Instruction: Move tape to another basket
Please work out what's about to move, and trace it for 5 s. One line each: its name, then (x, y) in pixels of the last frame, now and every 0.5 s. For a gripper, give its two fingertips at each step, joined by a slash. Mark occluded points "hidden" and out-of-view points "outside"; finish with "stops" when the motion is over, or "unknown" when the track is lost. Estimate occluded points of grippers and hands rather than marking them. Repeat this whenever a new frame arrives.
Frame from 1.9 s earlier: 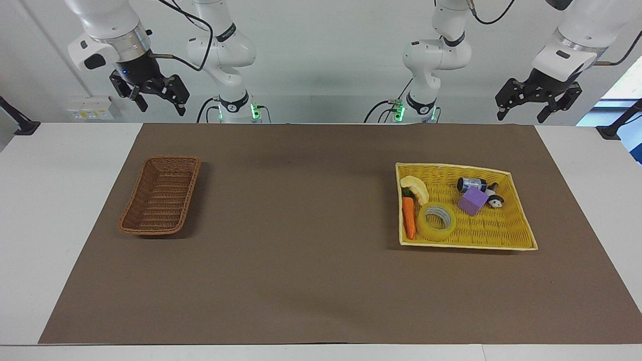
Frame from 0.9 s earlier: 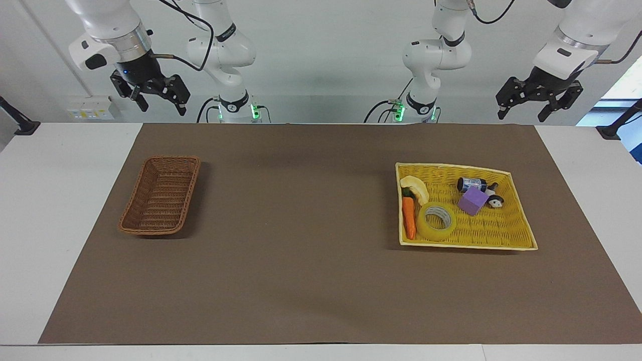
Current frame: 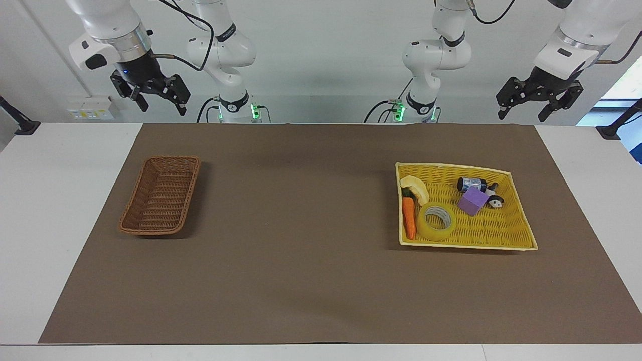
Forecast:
yellow tape roll: (436, 222) (436, 222) (436, 222) (436, 222) (436, 222) (436, 222) (436, 222) (437, 223) (446, 216) (462, 190) (461, 157)
robot's left gripper: (503, 116)/(541, 118) (501, 120)/(537, 122) (488, 148)/(522, 150) (477, 173)/(509, 174) (457, 204)/(486, 203) (451, 218)/(479, 216) (448, 223)/(469, 221) (445, 227)/(455, 225) (456, 219)/(462, 218) (471, 197)/(478, 196) (473, 159)/(481, 158)
robot's right gripper: (147, 109)/(183, 112) (152, 107)/(187, 111) (152, 107)/(187, 111) (149, 110)/(184, 114) (149, 111)/(185, 115) (183, 109)/(218, 114) (176, 110)/(210, 116) (173, 111)/(207, 117) (182, 114)/(215, 119) (205, 116)/(236, 117) (237, 121)/(265, 116)

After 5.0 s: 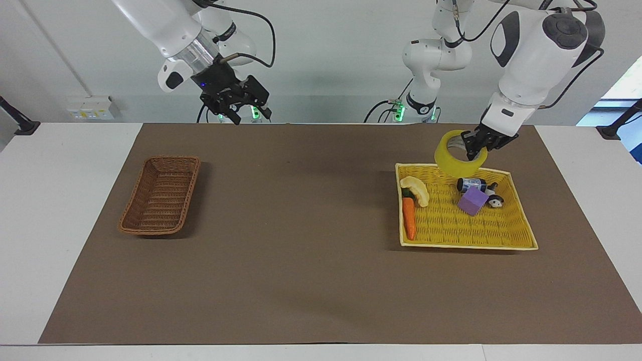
yellow tape roll: (460, 153) (423, 141) (388, 126) (368, 120) (365, 119) (365, 119) (361, 121) (356, 128) (310, 153) (225, 184) (178, 184)
robot's left gripper: (471, 158)/(478, 157) (432, 145)/(439, 144) (395, 132)/(401, 132) (373, 126)/(379, 127) (372, 127)/(378, 128) (371, 127)/(378, 129) (369, 126)/(379, 129) (376, 120)/(403, 127) (410, 129)/(436, 133) (458, 140)/(484, 137) (504, 134)/(535, 134)
robot's right gripper: (242, 122)/(270, 116) (298, 127)/(327, 121) (338, 132)/(367, 125) (344, 128)/(373, 121) (342, 129)/(371, 121) (345, 128)/(367, 122) (352, 128)/(363, 125) (354, 129)/(354, 129) (308, 153)/(308, 153) (219, 192)/(219, 192) (161, 186)/(161, 186)

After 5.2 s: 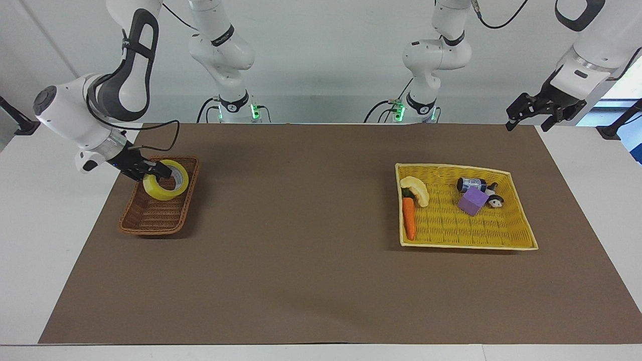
yellow tape roll: (166, 179) (170, 181) (168, 183) (165, 185) (161, 188) stops
robot's left gripper: (511, 127)/(544, 128) (517, 115)/(551, 116) stops
robot's right gripper: (162, 183)/(162, 183) (167, 184)/(167, 184) (165, 185)/(165, 185) (157, 187)/(169, 186) (135, 192)/(162, 189) (145, 189)/(176, 188) (191, 159)/(222, 163) (211, 136)/(244, 141) (177, 95)/(213, 100) (152, 94)/(188, 97) (147, 96)/(184, 98)

